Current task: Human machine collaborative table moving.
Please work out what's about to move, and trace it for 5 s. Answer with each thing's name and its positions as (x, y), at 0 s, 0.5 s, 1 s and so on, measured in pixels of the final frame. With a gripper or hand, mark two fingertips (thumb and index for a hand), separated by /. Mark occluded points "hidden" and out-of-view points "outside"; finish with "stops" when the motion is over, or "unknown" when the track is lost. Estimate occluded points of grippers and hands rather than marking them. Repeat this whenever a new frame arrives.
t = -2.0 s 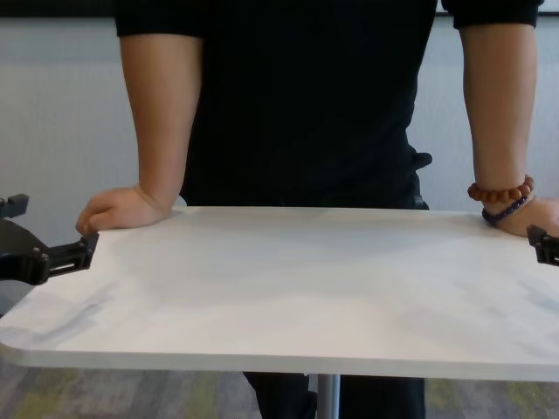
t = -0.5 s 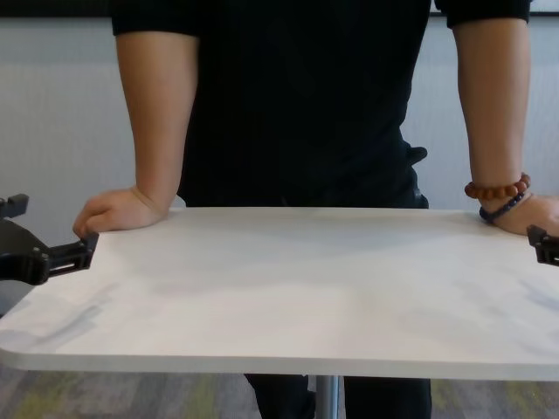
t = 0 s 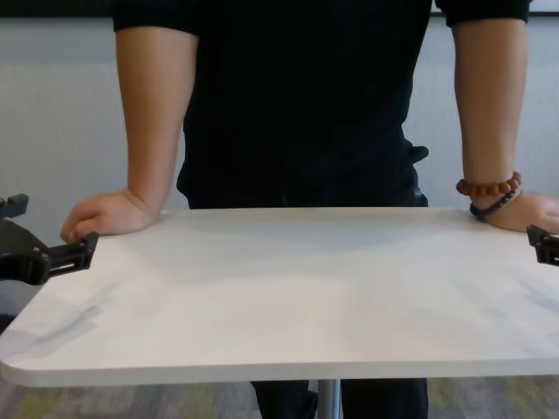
left gripper: (25, 199)/(94, 236) (22, 191)/(92, 235) (3, 217)/(67, 281) (0, 258)/(25, 328) (0, 310)/(17, 386) (28, 327)/(41, 410) (42, 318)/(66, 412) (60, 304)/(86, 393) (67, 291)/(93, 380) (69, 296)/(92, 382) (71, 302)/(92, 386)
right gripper: (557, 196)/(531, 230) (557, 196)/(532, 232) (557, 227)/(535, 280) (557, 266)/(557, 330) (557, 301)/(557, 384) (557, 314)/(557, 402) (557, 313)/(557, 405) (557, 306)/(557, 397) (557, 301)/(557, 393) stops
hand on the left: (74, 236)/(67, 243) (73, 237)/(66, 244) (74, 237)/(72, 250) (74, 238)/(72, 251) (74, 238)/(72, 251) (76, 236)/(73, 249) (79, 234)/(77, 247) (87, 229)/(84, 241) stops

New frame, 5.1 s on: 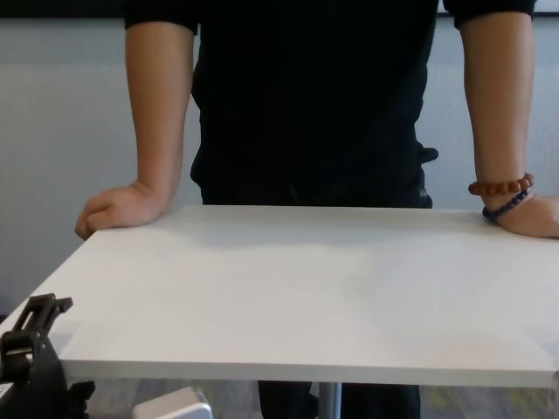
left gripper: (71, 303)/(93, 387) (73, 301)/(96, 385) (78, 300)/(100, 387) (90, 305)/(113, 388) (91, 306)/(113, 389) (91, 307)/(113, 390) (84, 308)/(107, 391) stops
right gripper: (557, 300)/(557, 392) (557, 301)/(557, 393) (557, 302)/(557, 394) (557, 302)/(557, 394) (545, 303)/(544, 395) (535, 306)/(533, 397) (537, 313)/(537, 404) (540, 313)/(539, 403) (541, 312)/(539, 402) (541, 309)/(539, 399) (543, 305)/(540, 394)
hand on the left: (88, 227)/(85, 240) (87, 225)/(83, 238) (86, 222)/(86, 234) (113, 217)/(99, 221) (129, 214)/(107, 215) (142, 211)/(114, 211) (140, 212)/(114, 212) (140, 212)/(118, 212) (139, 212)/(122, 212) stops
hand on the right: (557, 235)/(557, 241) (557, 232)/(557, 239) (557, 226)/(557, 234) (541, 228)/(557, 227) (540, 227)/(557, 226) (539, 226)/(557, 224) (536, 224)/(557, 224) stops

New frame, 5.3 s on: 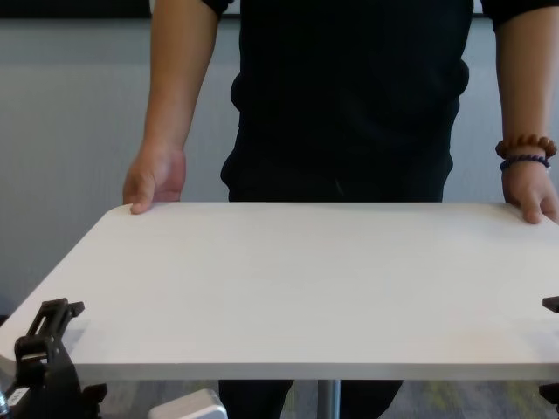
left gripper: (83, 306)/(106, 389) (83, 306)/(106, 389) (83, 306)/(106, 389) (83, 306)/(106, 389) (83, 306)/(106, 389) (83, 308)/(105, 387) (85, 313)/(103, 379) (88, 320)/(99, 363) (89, 323)/(96, 352) (89, 324)/(95, 348) (89, 325)/(94, 346)
right gripper: (543, 303)/(540, 391) (543, 304)/(540, 392) (543, 305)/(540, 392) (543, 305)/(540, 392) (543, 305)/(540, 392) (542, 308)/(539, 388) (542, 315)/(539, 380) (542, 324)/(540, 364) (542, 328)/(541, 354) stops

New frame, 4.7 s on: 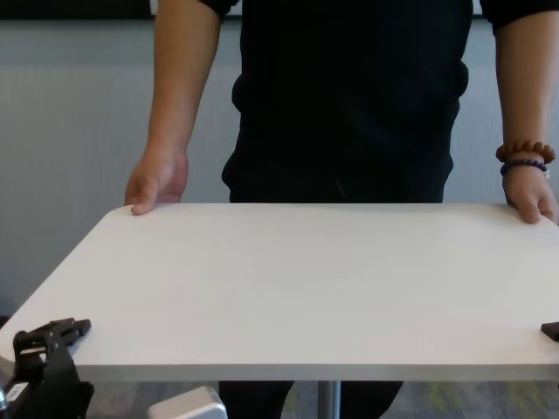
white table with metal leg: (321, 289) (321, 289) (321, 289) (321, 289) (321, 285) (319, 277) (315, 257) (314, 247) (313, 241) (312, 235) (311, 231)
left gripper: (89, 325)/(94, 347) (89, 326)/(94, 346) (89, 326)/(94, 346) (89, 326)/(94, 346) (90, 320)/(94, 340) (95, 308)/(99, 328) (115, 282)/(118, 302) (117, 270)/(121, 291) (118, 265)/(122, 286) (119, 260)/(123, 280) (123, 255)/(127, 275)
right gripper: (542, 328)/(541, 350) (542, 328)/(541, 350) (542, 328)/(541, 350) (542, 328)/(541, 350) (541, 323)/(540, 345) (537, 313)/(536, 334) (525, 290)/(525, 312) (519, 279)/(518, 301) (510, 271)/(510, 293) (501, 264)/(501, 286) (496, 259)/(496, 281)
hand on the left: (136, 212)/(128, 212) (136, 213)/(128, 213) (136, 213)/(128, 213) (136, 213)/(128, 213) (137, 210)/(130, 209) (136, 203)/(130, 202) (132, 186)/(127, 184) (131, 175)/(126, 174) (134, 170)/(126, 169) (137, 165)/(127, 164) (140, 162)/(129, 161)
hand on the right: (532, 221)/(555, 223) (532, 221)/(555, 223) (532, 221)/(555, 223) (532, 221)/(555, 223) (534, 219)/(556, 220) (538, 214)/(557, 214) (544, 200)/(557, 200) (544, 190)/(556, 191) (537, 182)/(548, 184) (531, 175)/(540, 177) (527, 172)/(536, 175)

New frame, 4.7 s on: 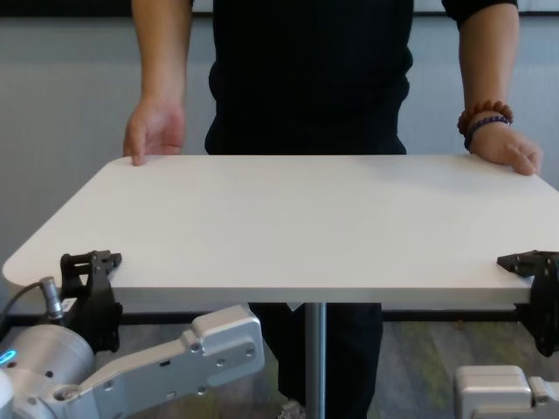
white table with metal leg: (311, 232) (312, 230) (308, 227) (308, 224) (308, 221) (310, 220) (312, 222) (312, 226) stops
left gripper: (120, 258)/(123, 278) (126, 253)/(129, 273) (133, 250)/(136, 270) (135, 247)/(138, 267) (128, 244)/(132, 263) (123, 244)/(127, 263) (122, 247)/(125, 266) (123, 252)/(126, 272) (123, 255)/(126, 274) (123, 254)/(126, 274) (125, 250)/(131, 282)
right gripper: (498, 261)/(498, 283) (495, 258)/(494, 280) (486, 258)/(485, 279) (479, 252)/(478, 274) (474, 246)/(473, 268) (470, 245)/(469, 266) (468, 249)/(467, 270) (466, 256)/(465, 277) (465, 258)/(464, 280) (465, 258)/(464, 280) (463, 254)/(463, 290)
hand on the right: (528, 172)/(537, 175) (526, 173)/(535, 175) (520, 174)/(528, 175) (515, 170)/(523, 172) (511, 168)/(520, 169) (507, 167)/(516, 168) (503, 169)/(512, 170) (501, 174)/(510, 175) stops

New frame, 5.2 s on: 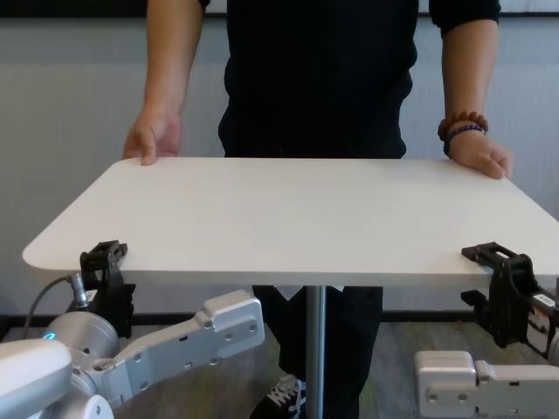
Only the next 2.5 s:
left gripper: (126, 248)/(134, 287) (122, 239)/(134, 296) (101, 237)/(122, 309) (68, 242)/(106, 318) (50, 251)/(108, 322) (32, 261)/(111, 326)
right gripper: (462, 251)/(462, 296) (463, 245)/(463, 308) (477, 247)/(474, 324) (493, 246)/(475, 324) (491, 223)/(445, 295) (489, 200)/(414, 265)
hand on the left: (147, 163)/(126, 163) (151, 167)/(128, 168) (155, 172)/(131, 174) (153, 177)/(127, 180) (143, 182)/(108, 184) (133, 187)/(90, 189)
hand on the right: (499, 176)/(509, 178) (501, 175)/(511, 177) (502, 174)/(513, 178) (503, 178)/(516, 181) (504, 181)/(519, 185) (506, 185)/(522, 189)

